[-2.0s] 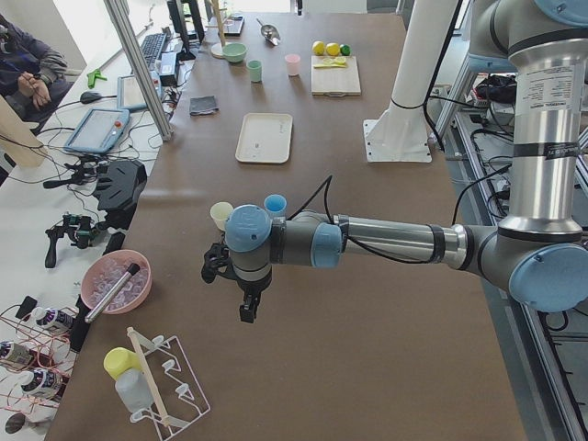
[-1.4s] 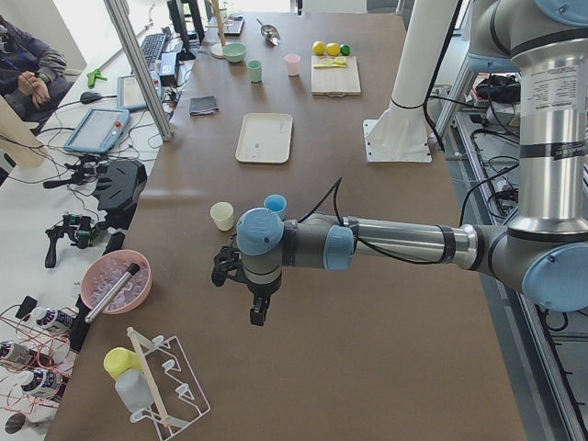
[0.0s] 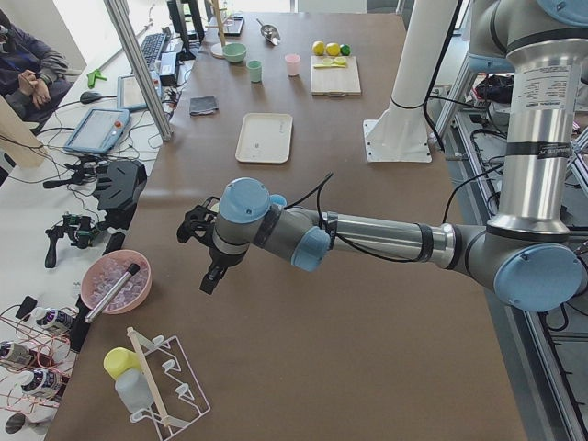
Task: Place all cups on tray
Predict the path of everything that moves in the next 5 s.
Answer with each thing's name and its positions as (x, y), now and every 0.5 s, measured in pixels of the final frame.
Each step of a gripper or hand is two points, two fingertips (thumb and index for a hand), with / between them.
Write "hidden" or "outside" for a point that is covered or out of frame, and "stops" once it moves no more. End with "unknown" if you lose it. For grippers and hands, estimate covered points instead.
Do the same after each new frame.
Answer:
cream cup: hidden hidden hidden (221, 216) (221, 216) (221, 216) (225, 203) (230, 180) (236, 160) (244, 149) (247, 144)
robot's left gripper: (210, 288)/(229, 260) (204, 271)/(223, 244) (202, 245)/(214, 219) (200, 233)/(210, 210) (209, 232)/(218, 211) (214, 233)/(222, 216) (220, 229)/(221, 225) (218, 202)/(218, 201) (240, 160)/(240, 160) (246, 151)/(246, 150) (242, 152)/(245, 141)
robot's right gripper: (280, 2)/outside (276, 10)/(274, 1) (264, 30)/(265, 23) (259, 36)/(261, 29) (260, 38)/(261, 31) (261, 39)/(262, 32) (261, 40)/(262, 32) (262, 40)/(263, 33) (263, 41)/(264, 33) stops

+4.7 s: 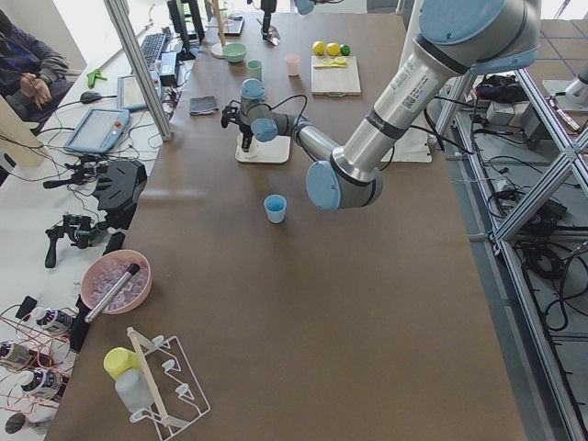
pink cup: (292, 64) (292, 64) (292, 64) (292, 64) (289, 64) (285, 64) (282, 65) (281, 83) (281, 101) (280, 118) (280, 118)
robot's left gripper: (246, 152)/(247, 148) (232, 150)/(237, 133) (206, 162)/(218, 143) (197, 180)/(212, 160) (197, 181)/(212, 162) (196, 183)/(212, 163) (196, 185)/(211, 166) (197, 187)/(211, 168) (197, 188)/(212, 168) (198, 188)/(212, 169) (213, 195)/(225, 174)
robot's right gripper: (264, 42)/(266, 34) (270, 42)/(271, 34) (283, 46)/(284, 38) (292, 61)/(292, 51) (292, 69)/(292, 64) (288, 68)/(288, 67) (282, 68)/(282, 68) (278, 97)/(278, 96) (281, 112)/(281, 111) (277, 113)/(280, 106) (259, 82)/(264, 73)

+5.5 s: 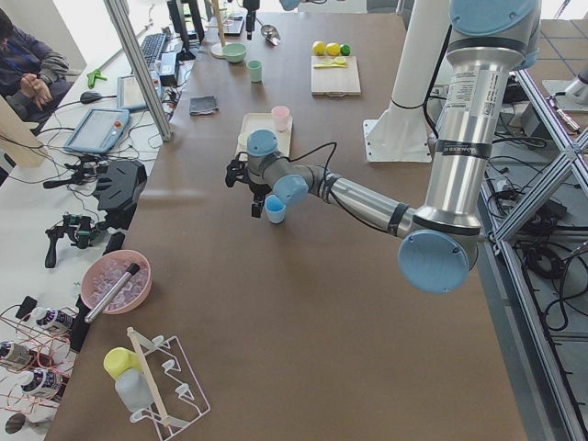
blue cup: (275, 209) (275, 209) (275, 206) (273, 179) (272, 156) (274, 149) (276, 144) (276, 144) hidden hidden hidden
robot's left gripper: (255, 216)/(261, 194) (264, 227)/(270, 207) (274, 225)/(278, 213) (273, 196)/(273, 196) (271, 161)/(271, 160) (274, 150)/(274, 150) (273, 154)/(275, 148) (256, 151)/(262, 134) (237, 187)/(249, 168) (234, 203)/(247, 183) (232, 204)/(246, 184)
robot's right gripper: (249, 45)/(252, 36) (251, 36)/(253, 27) (252, 36)/(254, 27) (254, 37)/(255, 28) (256, 38)/(257, 29) (256, 38)/(257, 29) (257, 39)/(258, 30) (258, 44)/(258, 35) (256, 60)/(256, 50) (258, 70)/(258, 62) (259, 72)/(258, 70)

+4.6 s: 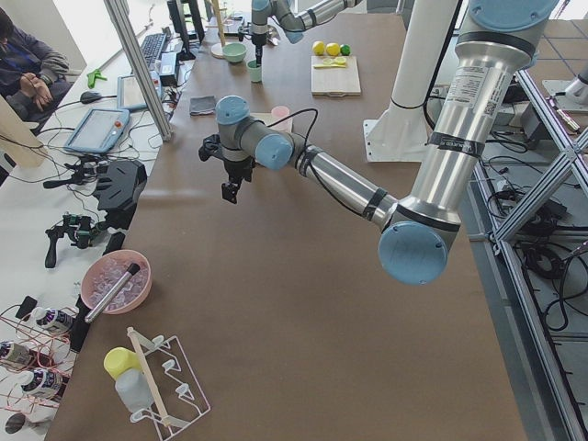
green cup: (254, 71) (256, 85) (257, 99) (258, 109) (258, 112) (258, 116) stops
hand on the left: (35, 78)/(44, 97) (35, 78)/(44, 97) (35, 78)/(44, 97) (35, 78)/(44, 97) (36, 79)/(46, 97) (37, 79)/(47, 97) (38, 79)/(48, 96) (40, 79)/(50, 95) (42, 79)/(51, 94) (49, 78)/(57, 90) (60, 75)/(66, 84)
hand on the right: (32, 82)/(40, 106) (32, 82)/(40, 106) (32, 82)/(40, 106) (32, 82)/(39, 105) (30, 81)/(38, 102) (29, 79)/(36, 98) (28, 78)/(35, 96) (29, 79)/(37, 96) (31, 80)/(39, 96) (39, 77)/(48, 90) (51, 72)/(61, 79)
robot's left gripper: (233, 203)/(247, 183) (232, 204)/(246, 184) (232, 205)/(246, 185) (233, 204)/(246, 185) (233, 205)/(246, 185) (235, 219)/(248, 199) (239, 265)/(250, 242) (235, 287)/(247, 259) (239, 321)/(252, 288) (258, 340)/(269, 304) (259, 338)/(270, 303)
robot's right gripper: (258, 71)/(258, 64) (257, 72)/(257, 71) (254, 86)/(254, 86) (261, 112)/(261, 112) (255, 114)/(259, 107) (250, 91)/(254, 81) (262, 49)/(263, 41) (288, 31)/(288, 23) (291, 17)/(293, 9) (292, 10)/(293, 1) (292, 10)/(293, 1)

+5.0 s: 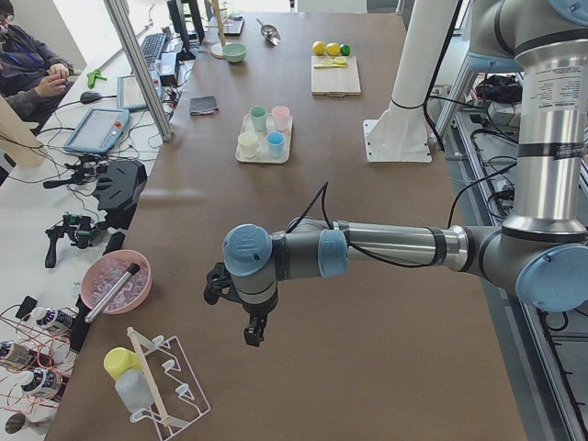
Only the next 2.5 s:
hand on the left: (60, 75)/(66, 84) (61, 86)/(66, 92) (63, 94)/(67, 99) (66, 91)/(71, 91) (67, 89)/(73, 87) outside
hand on the right: (51, 72)/(61, 79) (59, 78)/(65, 85) (67, 84)/(70, 91) (69, 84)/(71, 89) (70, 84)/(72, 88) outside

